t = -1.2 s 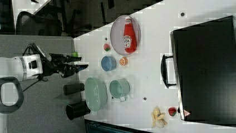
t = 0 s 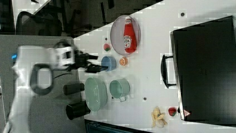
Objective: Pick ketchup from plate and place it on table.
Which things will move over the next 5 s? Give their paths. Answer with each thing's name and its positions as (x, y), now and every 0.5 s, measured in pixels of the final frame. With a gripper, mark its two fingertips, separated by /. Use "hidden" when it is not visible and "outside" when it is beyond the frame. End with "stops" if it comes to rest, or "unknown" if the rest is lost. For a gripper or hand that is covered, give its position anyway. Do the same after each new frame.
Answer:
red ketchup bottle: (130, 37) (130, 37) (130, 37) (130, 37) (129, 37) (129, 36) (121, 37) (101, 40) (82, 43) (99, 56) (124, 72)
black robot gripper: (108, 68)/(98, 58) (116, 58)/(109, 51) (125, 47)/(120, 45) (133, 42)/(129, 41) (138, 40)/(133, 39) (136, 38)/(131, 37) (128, 39)/(124, 38) (110, 43)/(106, 42) (92, 46)/(88, 45) (109, 60)/(105, 59) (132, 76)/(128, 74)

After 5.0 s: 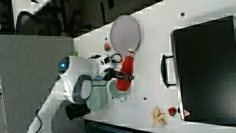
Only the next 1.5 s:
red ketchup bottle: (126, 73) (133, 74) (139, 75) (143, 75)
black robot gripper: (134, 78)/(129, 75) (141, 78)/(136, 76) (145, 78)/(140, 76) (126, 69)/(121, 67)

